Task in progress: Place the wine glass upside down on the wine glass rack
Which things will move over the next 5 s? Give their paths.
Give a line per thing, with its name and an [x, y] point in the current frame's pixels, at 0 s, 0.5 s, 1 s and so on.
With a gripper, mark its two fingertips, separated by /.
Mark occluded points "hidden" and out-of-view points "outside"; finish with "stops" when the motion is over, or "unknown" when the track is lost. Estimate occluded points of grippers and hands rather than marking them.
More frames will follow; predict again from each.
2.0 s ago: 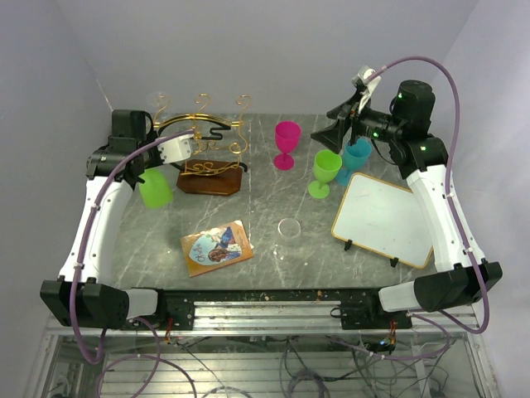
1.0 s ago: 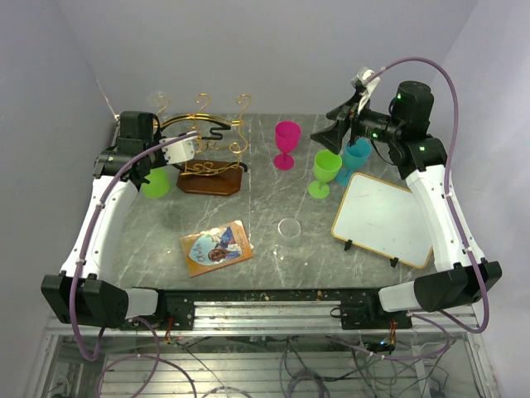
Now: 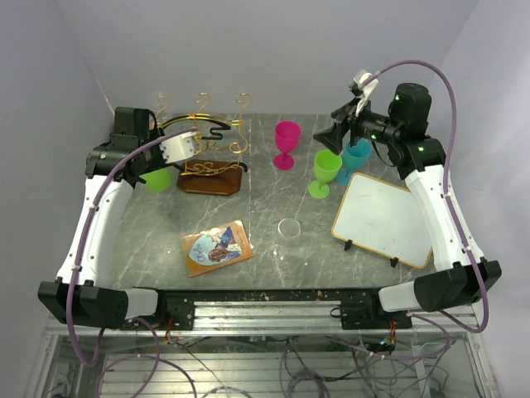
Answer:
clear wine glass: [289, 238] [289, 238] [289, 238] [289, 238] [289, 238] [289, 238] [291, 223] [296, 196] [300, 130] [287, 106] [280, 99]
robot's left gripper: [137, 144]/[143, 161] [140, 135]/[152, 162] [132, 111]/[159, 137] [131, 106]/[161, 128] [134, 107]/[163, 129] [133, 106]/[162, 128] [133, 107]/[163, 128] [128, 106]/[160, 123] [164, 94]/[194, 106] [217, 100]/[233, 105] [243, 111]/[251, 114]
robot's right gripper: [314, 135]/[331, 114] [317, 138]/[336, 116] [324, 146]/[343, 123] [298, 174]/[308, 151] [287, 221]/[288, 201] [287, 225]/[287, 215] [287, 218]/[287, 217] [304, 176]/[304, 174] [317, 112]/[319, 110] [307, 87]/[309, 86] [302, 86]/[304, 85]

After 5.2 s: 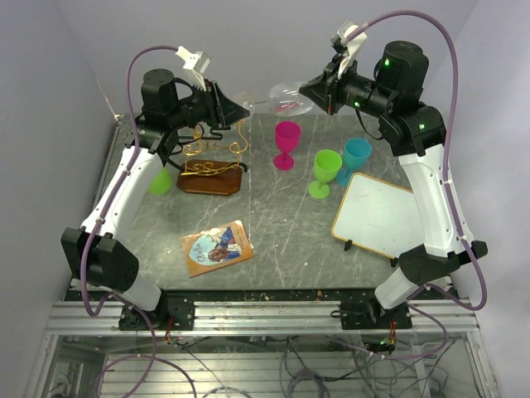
clear wine glass: [279, 100] [277, 104] [250, 96] [203, 77] [165, 65] [152, 66] [153, 72] [165, 81] [179, 88] [190, 94] [199, 98]
robot's left gripper: [245, 112]/[250, 113] [248, 113]/[248, 113] [218, 108]/[218, 108] [167, 91]/[167, 91] [123, 77]/[123, 77] [108, 77]/[108, 77] [112, 77]/[112, 77] [128, 75]/[128, 75] [138, 72]/[138, 72] [154, 70]/[154, 70] [165, 74]/[165, 74]
robot's right gripper: [301, 87]/[302, 86] [298, 90]/[301, 88] [301, 101]/[314, 86] [297, 116]/[315, 96] [254, 133]/[270, 116] [236, 138]/[251, 124] [240, 142]/[249, 133] [241, 146]/[249, 138] stops

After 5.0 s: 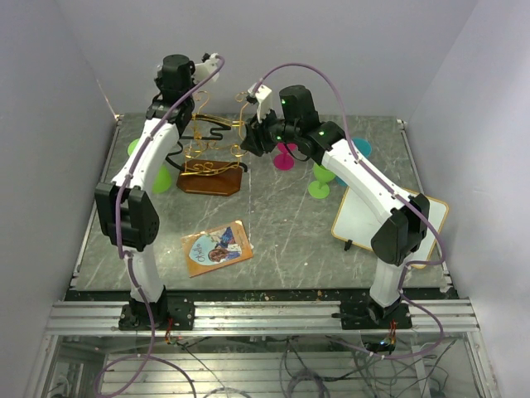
clear wine glass: [199, 98] [205, 104] [207, 110] [208, 110] [208, 108] [211, 107] [213, 105] [210, 107] [209, 109] stops
robot's left gripper: [165, 74]/[165, 74] [174, 88]/[174, 88] [180, 93]/[180, 93] [184, 90]/[184, 90] [189, 88]/[189, 88] [194, 91]/[194, 91] [192, 84]/[192, 84] [189, 89]/[189, 89] [189, 93]/[189, 93] [191, 92]/[193, 95] [191, 91]/[194, 96]

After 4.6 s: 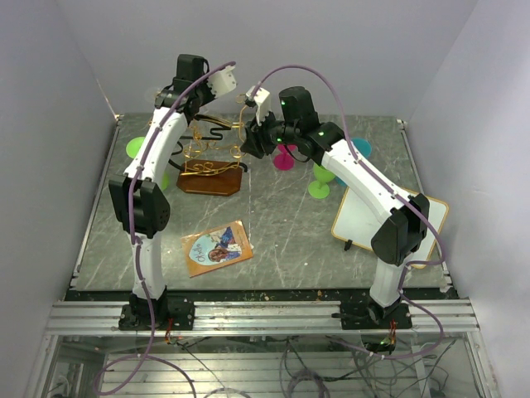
robot's left gripper: [191, 92]/[193, 95] [191, 91]/[194, 96] [190, 89]/[195, 97] [188, 89]/[193, 98] [182, 88]/[189, 99] [174, 85]/[182, 97] [164, 74]/[177, 87] [156, 82]/[176, 96] [156, 93]/[185, 110] [158, 102]/[189, 118] [157, 109]/[187, 126]
robot's right gripper: [241, 149]/[247, 141] [241, 150]/[247, 142] [241, 150]/[247, 142] [241, 151]/[247, 143] [241, 150]/[247, 142] [240, 152]/[247, 141] [239, 152]/[248, 139] [240, 152]/[252, 136] [248, 139]/[263, 120] [309, 123]/[328, 111] [306, 122]/[319, 116]

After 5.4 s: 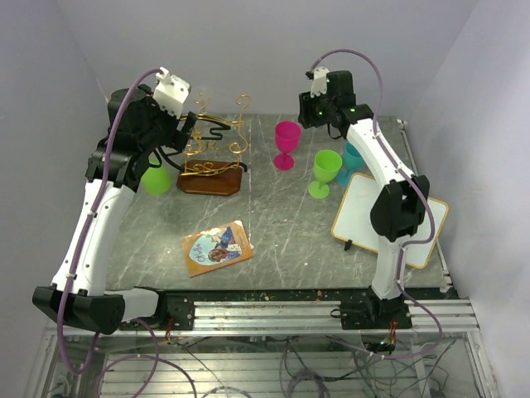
pink plastic wine glass: [287, 144] [283, 144] [282, 143] [289, 134] [302, 106] [300, 101] [293, 106] [289, 111] [270, 117] [232, 130] [197, 173]
robot's left gripper: [157, 110]/[187, 127] [158, 112]/[187, 129] [159, 114]/[188, 131] [157, 115]/[188, 131] [178, 106]/[204, 119] [231, 103]/[249, 110] [255, 115]/[262, 117] [261, 118]/[261, 118] [238, 111]/[238, 111] [192, 110]/[192, 110] [164, 143]/[164, 143]
robot's right gripper: [299, 121]/[310, 117] [287, 133]/[294, 130] [289, 134]/[291, 133] [298, 122]/[300, 122] [322, 91]/[323, 90] [313, 84]/[315, 82] [306, 90]/[307, 89] [304, 93]/[307, 90] [303, 103]/[316, 86] [314, 117]/[327, 95] [324, 121]/[337, 100]

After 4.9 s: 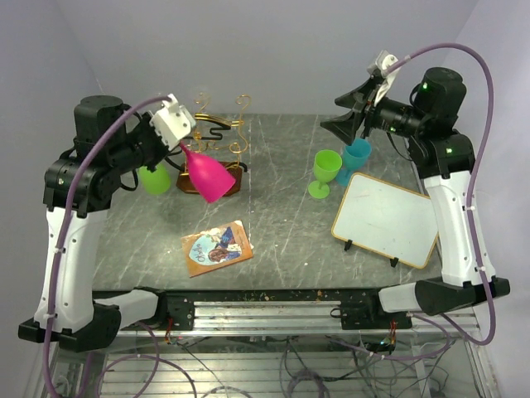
pink plastic wine glass: [205, 171] [175, 181] [180, 174] [184, 166] [191, 163] [198, 163] [203, 164] [205, 168] [205, 171] [203, 174] [201, 179]
robot's left gripper: [172, 138]/[172, 138] [155, 149]/[155, 149] [164, 142]/[164, 142] [168, 135]/[168, 135] [175, 132]/[175, 132] [183, 132]/[183, 132] [188, 133]/[188, 133] [190, 138]/[190, 138] [190, 141]/[190, 141] [189, 142]/[189, 142] [186, 148]/[186, 148]

